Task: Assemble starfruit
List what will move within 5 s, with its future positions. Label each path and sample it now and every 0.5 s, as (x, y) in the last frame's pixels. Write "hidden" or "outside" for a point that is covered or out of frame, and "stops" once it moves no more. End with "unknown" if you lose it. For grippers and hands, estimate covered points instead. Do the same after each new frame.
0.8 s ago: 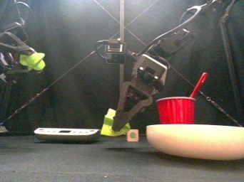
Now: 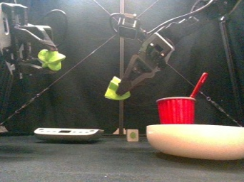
pointed green starfruit half: (51, 60) (36, 59) (71, 67) (81, 69) (98, 57) (106, 54) (104, 53) (106, 58) (104, 61) (103, 64) (103, 65)
blunt green starfruit half: (117, 89) (120, 89) (120, 89) (122, 90) (120, 85) (122, 79) (120, 70) stops
robot's left gripper: (43, 56) (35, 56) (72, 62) (80, 64) (96, 55) (103, 53) (102, 52) (103, 56) (102, 58) (101, 61) (101, 62)
robot's right gripper: (124, 79) (127, 80) (128, 80) (131, 81) (130, 76) (132, 71) (131, 64) (131, 64) (131, 64) (131, 64) (130, 65)

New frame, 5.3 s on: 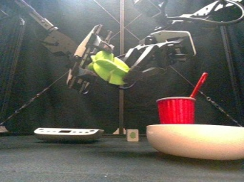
pointed green starfruit half: (102, 65) (100, 66) (99, 67) (100, 67) (100, 67) (100, 68) (100, 68) (95, 101) (91, 134) (87, 135) (87, 135)
blunt green starfruit half: (119, 72) (116, 73) (115, 73) (114, 73) (113, 73) (113, 73) (114, 73) (113, 104) (112, 135) (109, 134) (109, 134)
robot's left gripper: (101, 63) (100, 64) (100, 64) (103, 65) (102, 68) (101, 70) (107, 72) (105, 65) (87, 60) (83, 65) (81, 70)
robot's right gripper: (129, 63) (127, 65) (126, 62) (124, 60) (124, 59) (125, 58) (126, 59) (133, 65) (139, 70) (148, 72) (154, 68)

